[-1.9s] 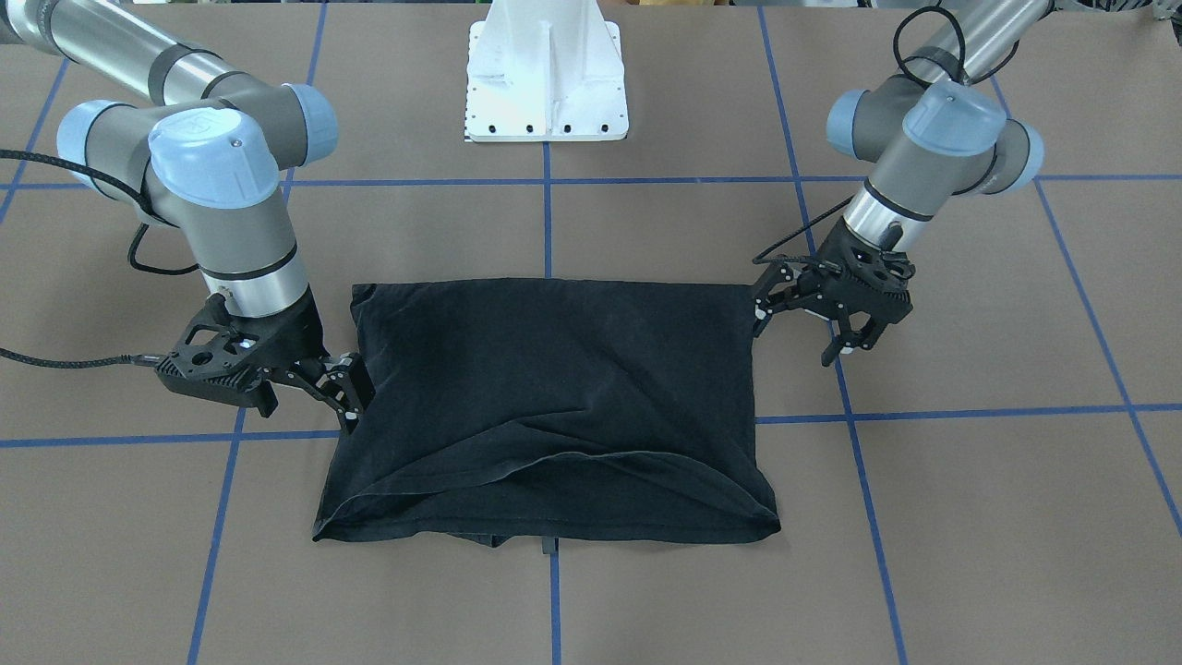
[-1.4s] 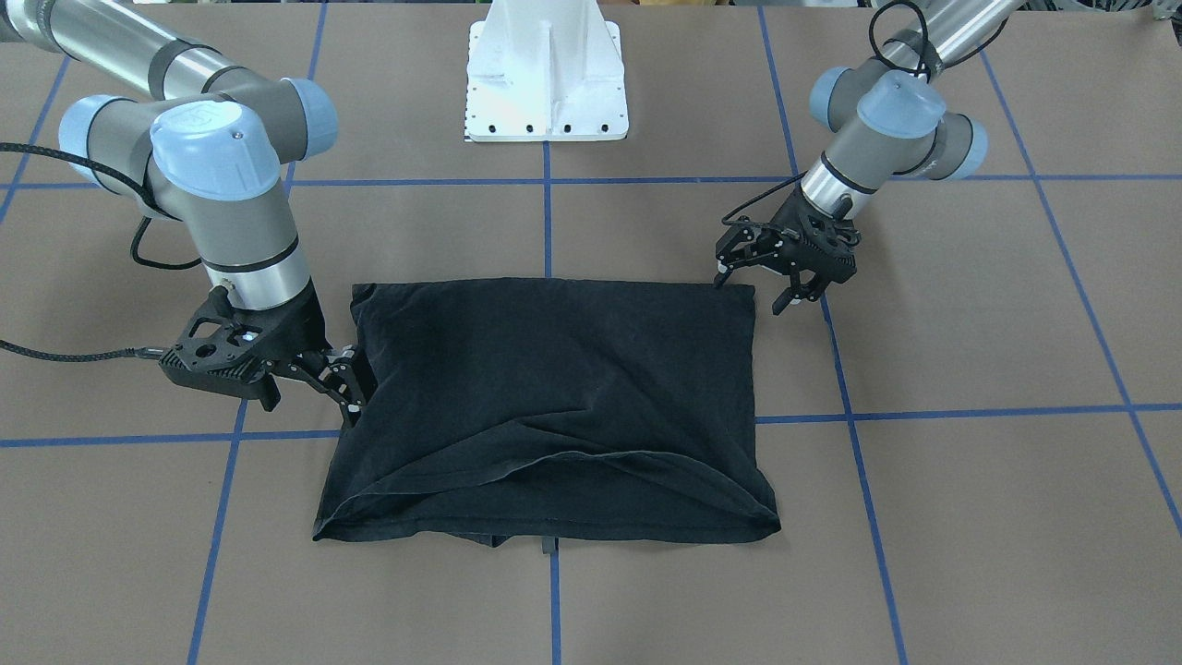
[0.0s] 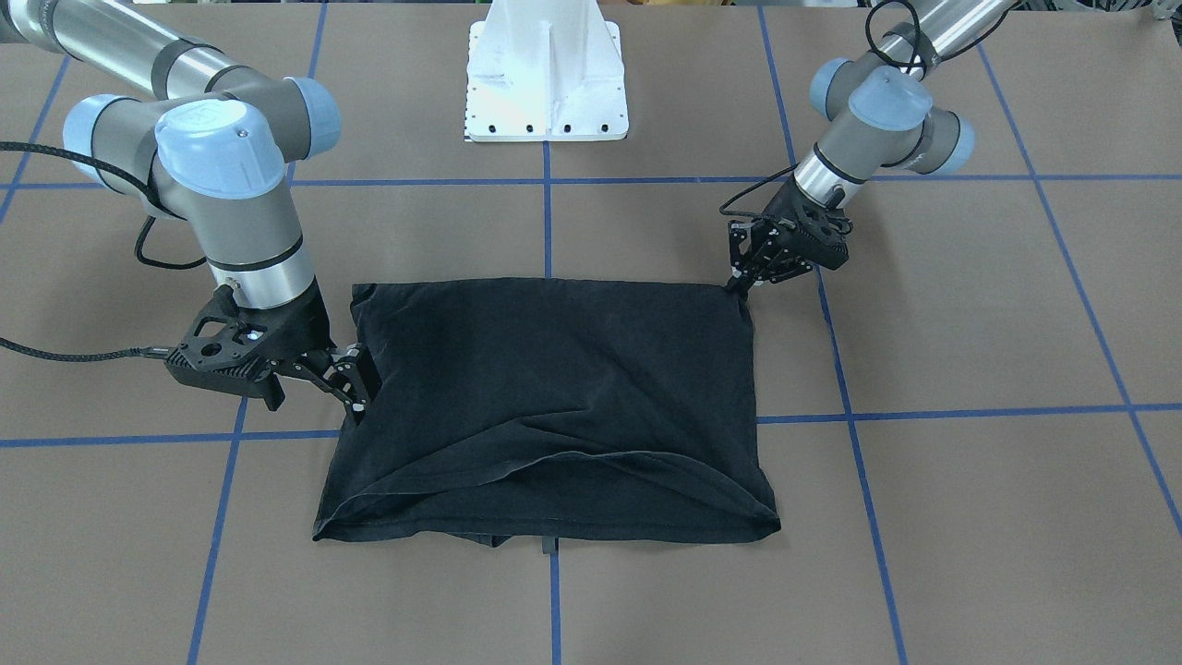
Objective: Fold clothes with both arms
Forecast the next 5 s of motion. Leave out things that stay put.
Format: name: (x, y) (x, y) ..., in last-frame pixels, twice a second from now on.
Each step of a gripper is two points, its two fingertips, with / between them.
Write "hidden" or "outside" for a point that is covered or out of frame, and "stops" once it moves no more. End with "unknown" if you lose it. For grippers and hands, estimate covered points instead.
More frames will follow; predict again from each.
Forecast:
black folded garment: (552, 412) (552, 412) (621, 426) (696, 441) (709, 467) (720, 490) stops
robot's left gripper: (739, 294)/(726, 289) (738, 287)/(737, 287) (804, 333)/(803, 333) (930, 462)/(928, 462) (947, 575)/(945, 574) (977, 611)/(953, 602) (1007, 566)/(924, 530) (1010, 556)/(927, 521) stops
robot's right gripper: (357, 420)/(282, 406) (359, 419)/(284, 405) (361, 418)/(287, 404) (370, 414)/(296, 401) (377, 411)/(303, 399) (393, 410)/(319, 398) (494, 448)/(422, 434) (570, 499)/(505, 478) (583, 492)/(528, 474) (584, 481)/(537, 466) (581, 478)/(541, 466)

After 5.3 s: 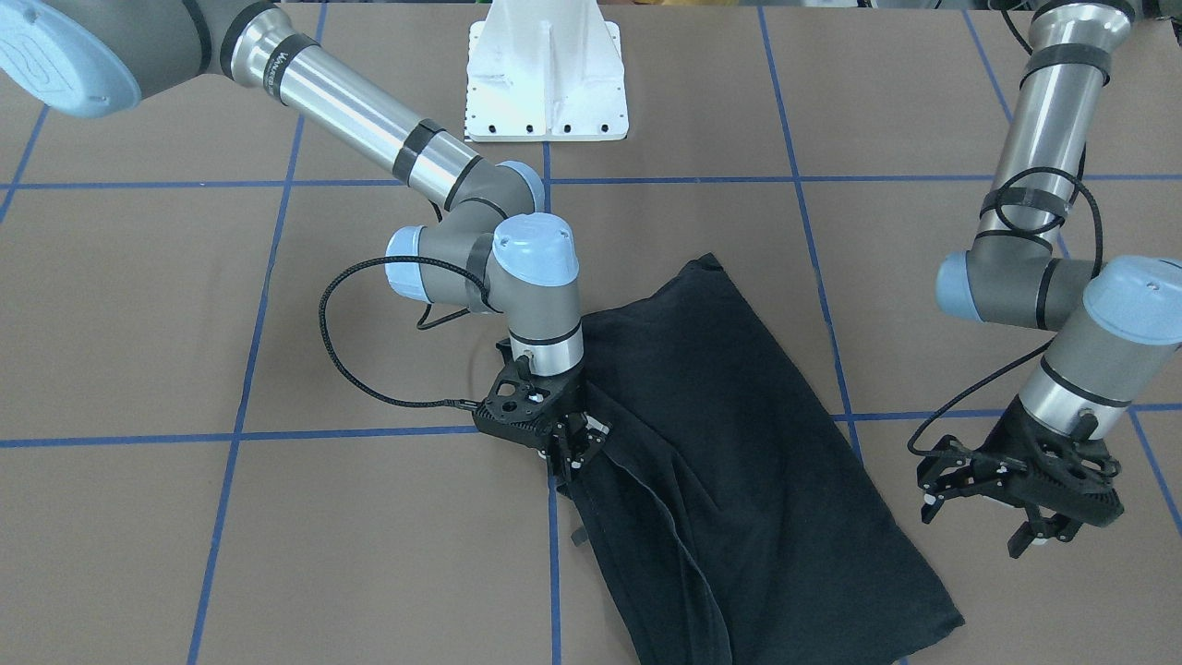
black folded garment: (720, 490) (720, 490) (705, 477) (687, 464) (650, 451) (626, 443) stops
robot's right gripper: (573, 476)/(556, 471) (570, 470)/(567, 470) (596, 442)/(593, 441) (536, 402)/(534, 401) (490, 352)/(487, 351) (504, 340)/(473, 338) (540, 279)/(481, 277) (545, 262)/(503, 261) (532, 269)/(509, 269) (524, 271)/(513, 271) (516, 272)/(516, 272)

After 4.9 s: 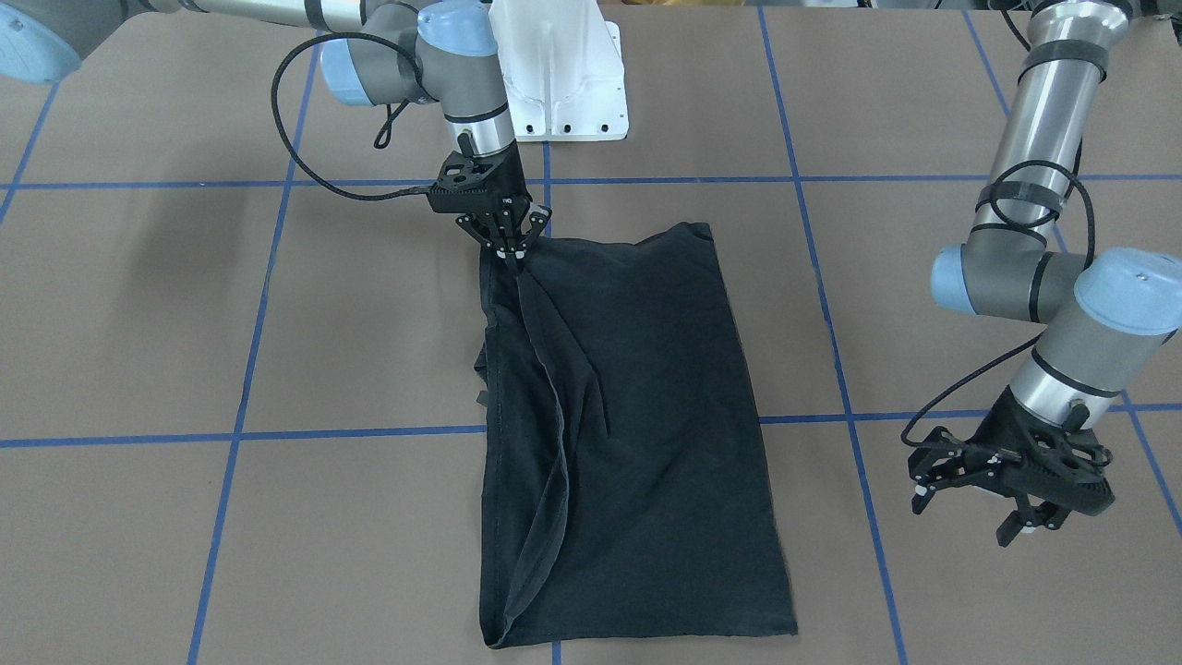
black folded garment: (626, 443) (614, 433) (605, 426) stops
robot's left gripper: (996, 540)/(917, 510) (996, 540)/(917, 510) (995, 540)/(916, 510) (993, 540)/(914, 510) (909, 500)/(837, 477) (770, 344)/(712, 321) (707, 245)/(654, 226) (693, 226)/(642, 213) (689, 227)/(644, 217) (680, 228)/(643, 220) (660, 226)/(650, 223)
robot's right gripper: (517, 272)/(517, 272) (478, 263)/(478, 263) (446, 248)/(446, 248) (460, 255)/(433, 255) (464, 268)/(403, 268) (450, 272)/(388, 273) (427, 272)/(365, 277) stops

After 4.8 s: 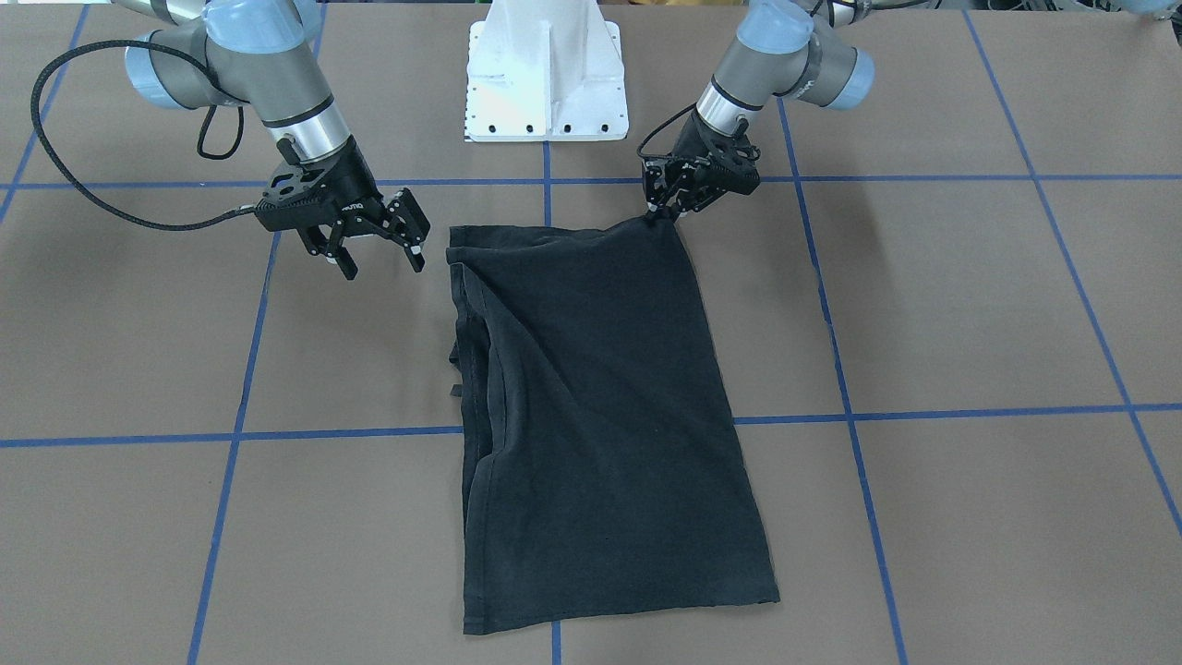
robot's right gripper: (419, 269)/(358, 277) (422, 270)/(361, 276) (461, 281)/(406, 275) (518, 268)/(468, 253) (530, 277)/(483, 259) (528, 284)/(482, 265) (528, 284)/(488, 268) (529, 285)/(515, 279) (523, 288)/(512, 284) (519, 291)/(467, 273) (516, 289)/(466, 272)

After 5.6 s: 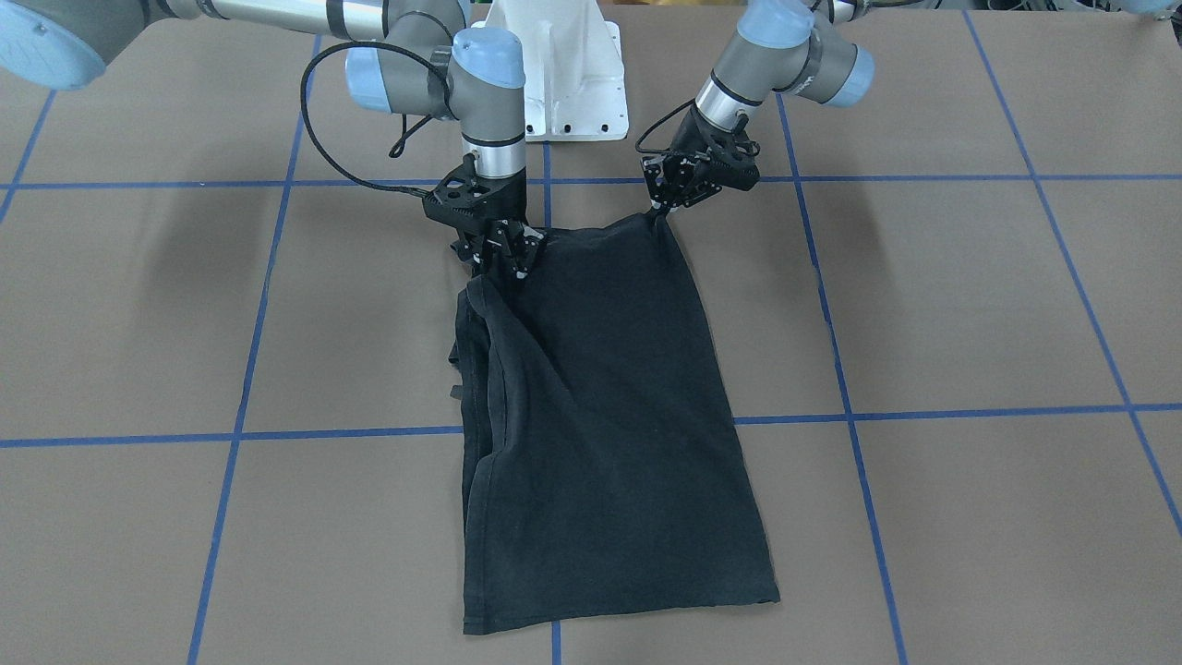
black folded garment: (602, 425) (602, 413) (602, 401) (585, 355) (553, 282) (540, 275) (539, 301) (539, 320) (539, 340) (543, 356) (545, 364)
robot's left gripper: (653, 222)/(652, 222) (653, 222)/(652, 222) (645, 205)/(643, 205) (641, 131)/(639, 130) (633, 75)/(631, 74) (607, 145)/(606, 144) (631, 217)/(629, 217) (636, 289)/(634, 288) (634, 344)/(632, 344) (638, 375)/(636, 375) (658, 400)/(656, 400)
robot's right gripper: (519, 288)/(488, 277) (514, 282)/(510, 281) (514, 270)/(510, 269) (494, 163)/(490, 162) (470, 103)/(466, 102) (453, 156)/(449, 155) (468, 234)/(464, 232) (469, 283)/(466, 282) (462, 306)/(458, 305) (483, 358)/(479, 356) (474, 390)/(470, 388)

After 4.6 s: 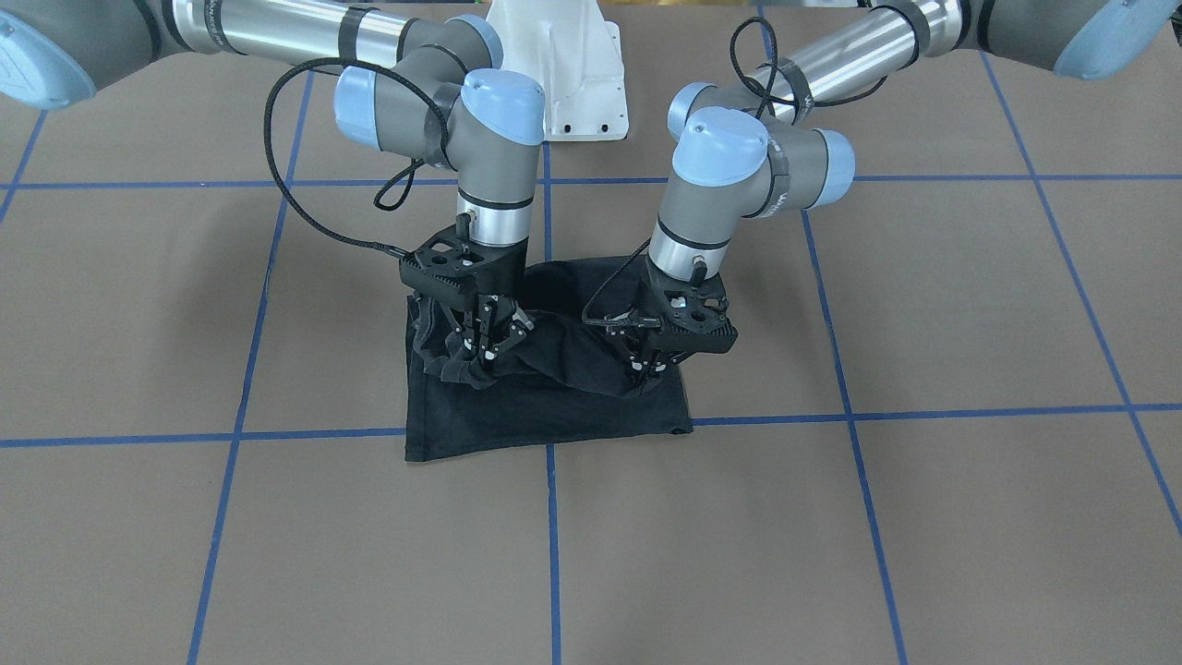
robot's left gripper: (643, 381)/(641, 381) (660, 405)/(656, 405) (684, 402)/(624, 387) (729, 414)/(660, 387) (738, 415)/(669, 388) (739, 415)/(670, 388) (739, 414)/(669, 387) (759, 394)/(688, 367) (867, 374)/(788, 349) (1084, 355)/(996, 342) outside/(1177, 288)
robot's right gripper: (482, 370)/(479, 368) (474, 399)/(468, 396) (526, 401)/(474, 379) (573, 351)/(513, 333) (551, 352)/(534, 347) (521, 430)/(521, 430) (510, 522)/(510, 522) (514, 532)/(479, 520) (414, 489)/(337, 475) (185, 390)/(98, 389) outside

